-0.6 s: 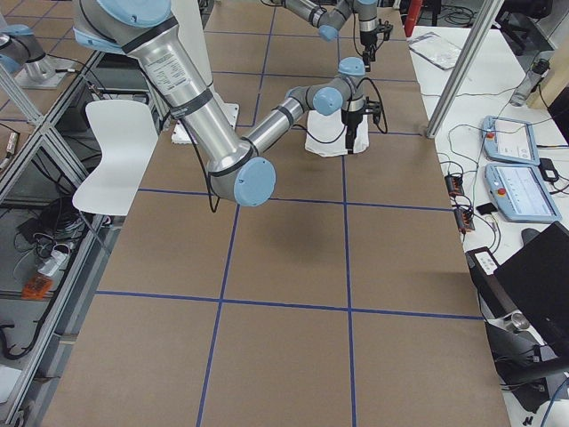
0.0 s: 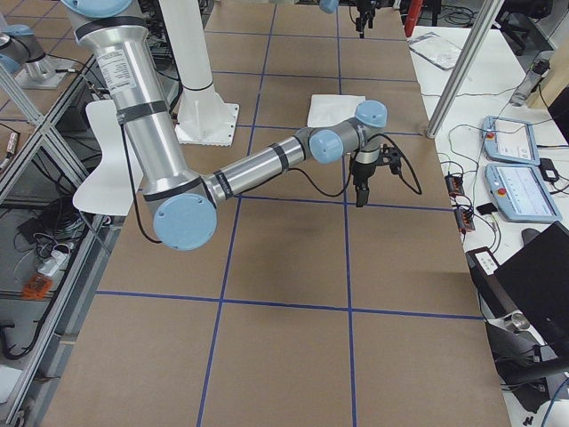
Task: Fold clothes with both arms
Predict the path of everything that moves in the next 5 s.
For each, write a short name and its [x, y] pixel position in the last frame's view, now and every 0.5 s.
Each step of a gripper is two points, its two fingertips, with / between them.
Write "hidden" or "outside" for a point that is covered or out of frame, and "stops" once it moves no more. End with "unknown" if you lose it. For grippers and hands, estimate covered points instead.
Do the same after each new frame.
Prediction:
robot's left gripper: [370, 31]/[362, 40] [356, 9]/[348, 17] outside/[341, 5] outside/[324, 1] outside stops
robot's right gripper: [356, 183]/[359, 203] [329, 241]/[334, 268] [302, 263]/[303, 292] [298, 264]/[299, 293] stops

